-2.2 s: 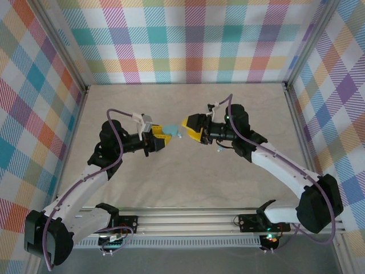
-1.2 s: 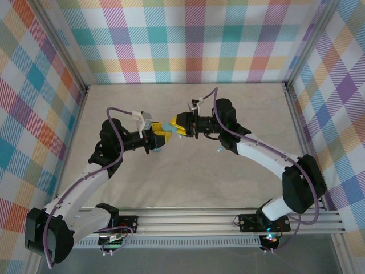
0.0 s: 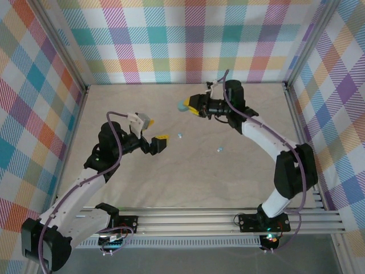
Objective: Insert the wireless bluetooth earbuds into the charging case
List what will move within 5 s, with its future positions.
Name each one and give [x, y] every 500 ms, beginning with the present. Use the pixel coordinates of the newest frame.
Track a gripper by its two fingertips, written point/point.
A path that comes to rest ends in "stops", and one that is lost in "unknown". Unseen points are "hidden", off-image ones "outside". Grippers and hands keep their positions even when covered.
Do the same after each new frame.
closed teal charging case: [184, 106] [194, 118] [200, 125] [201, 124] hidden hidden [201, 124] [201, 124] hidden hidden [201, 124]
teal flip-lid charging case: hidden [155, 147] [155, 147] [155, 147] [155, 147] hidden hidden [160, 143] [169, 139] [176, 140] [179, 145]
robot's left gripper: [154, 122]/[168, 136] [143, 125]/[160, 136] [137, 129]/[156, 134] [124, 142]/[144, 142] [118, 154]/[137, 149] [115, 155]/[135, 150] [116, 156]/[135, 151] [119, 155]/[138, 152] [142, 139]/[153, 150] [157, 136]/[161, 152] [168, 136]/[170, 153]
robot's right gripper: [185, 103]/[187, 106] [194, 115]/[197, 117] [200, 122]/[207, 125] [193, 123]/[202, 122] [155, 143]/[164, 136] [149, 149]/[157, 139] [152, 151]/[158, 143] [160, 152]/[163, 146] [170, 140]/[173, 133] [180, 148]/[181, 140] [181, 152]/[181, 144]

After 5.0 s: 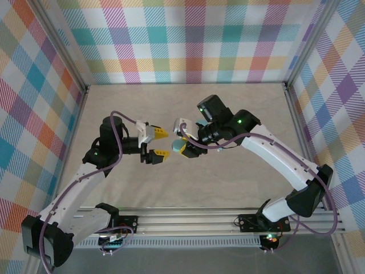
robot's left gripper: [168, 136]/[170, 153] [173, 138]/[174, 154] [175, 141]/[176, 154] [175, 142]/[176, 155] [176, 141]/[176, 155] [175, 141]/[176, 156] [176, 143]/[176, 155] [176, 146]/[176, 155] stops
robot's right gripper: [181, 152]/[182, 144] [180, 154]/[180, 145] [179, 154]/[180, 145] [179, 155]/[179, 146] [179, 155]/[179, 146] [179, 155]/[179, 146] [179, 155]/[179, 146] [179, 154]/[179, 146] [179, 155]/[179, 146] [179, 155]/[179, 146] [182, 146]/[184, 132]

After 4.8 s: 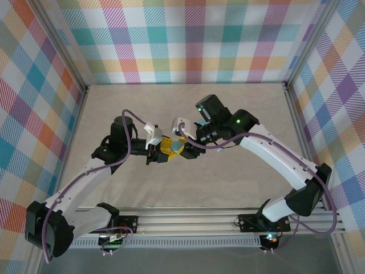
teal flip-lid charging case: [177, 146] [174, 146] [172, 145] [171, 145] [170, 144] [168, 142] [167, 141] [165, 144] stops
robot's left gripper: [176, 147]/[176, 153] [170, 146]/[171, 152] [168, 146]/[169, 151] [168, 146]/[169, 151] [167, 148]/[169, 153] [166, 147]/[168, 152] [164, 145]/[166, 150] [162, 148]/[165, 153] stops
robot's right gripper: [179, 152]/[180, 141] [182, 148]/[185, 134] [173, 151]/[177, 134] [173, 148]/[177, 132] [176, 140]/[181, 125] [177, 135]/[184, 122] [194, 118]/[205, 114] [206, 131]/[212, 131] [217, 148]/[222, 150] [215, 146]/[223, 149] [215, 145]/[222, 147]

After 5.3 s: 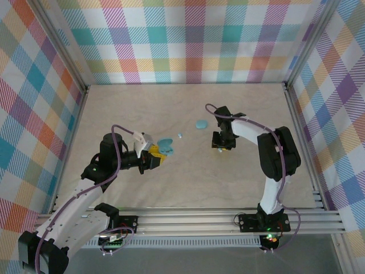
teal earbud: [220, 150] [221, 150] [221, 150] hidden hidden hidden [171, 144] [170, 147] stops
robot's right gripper: [215, 147]/[222, 148] [216, 146]/[222, 146] [218, 148]/[223, 148] [218, 148]/[220, 148] [207, 139]/[209, 139] [180, 138]/[181, 138] [173, 143]/[174, 142] [172, 146]/[173, 145] [171, 146]/[172, 146] [170, 147]/[173, 144] [173, 142]/[178, 138]

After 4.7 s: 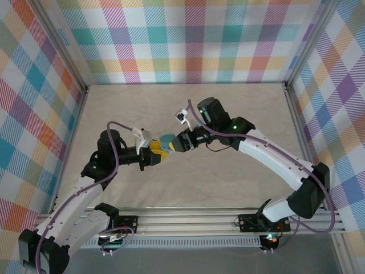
teal flip-lid charging case: [167, 143] [167, 144] [165, 145] [163, 147] [163, 147] stops
robot's left gripper: [165, 147]/[166, 152] [164, 148]/[165, 153] [161, 148]/[163, 153] [160, 151]/[162, 155] [160, 151]/[162, 156] stops
robot's right gripper: [171, 145]/[175, 141] [177, 135]/[183, 131] [187, 122]/[192, 121] [177, 124]/[183, 123] [175, 132]/[181, 130] [176, 135]/[181, 134] [176, 139]/[181, 137] [176, 136]/[181, 135] [177, 137]/[182, 136] stops

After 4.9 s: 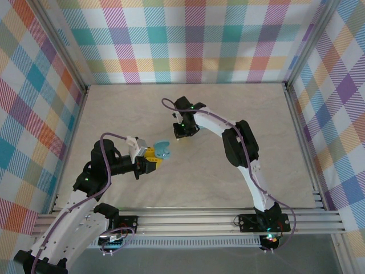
teal flip-lid charging case: [162, 150] [162, 147] [162, 144] [163, 143] [163, 142] [163, 142] [163, 142] [163, 142] [163, 142] [163, 142] hidden
teal earbud: [178, 138] [187, 135] [196, 132] hidden hidden hidden hidden hidden hidden hidden hidden
robot's left gripper: [159, 154]/[161, 159] [159, 153]/[161, 157] [159, 149]/[162, 154] [160, 147]/[163, 152] stops
robot's right gripper: [178, 137]/[180, 136] [184, 128]/[186, 128] [198, 129]/[200, 129] [184, 138]/[185, 137] [170, 140]/[171, 140] [163, 140]/[164, 140] [160, 141]/[162, 140] [160, 142]/[162, 141] [163, 142]/[164, 141] [161, 142]/[162, 141] [159, 145]/[164, 143]

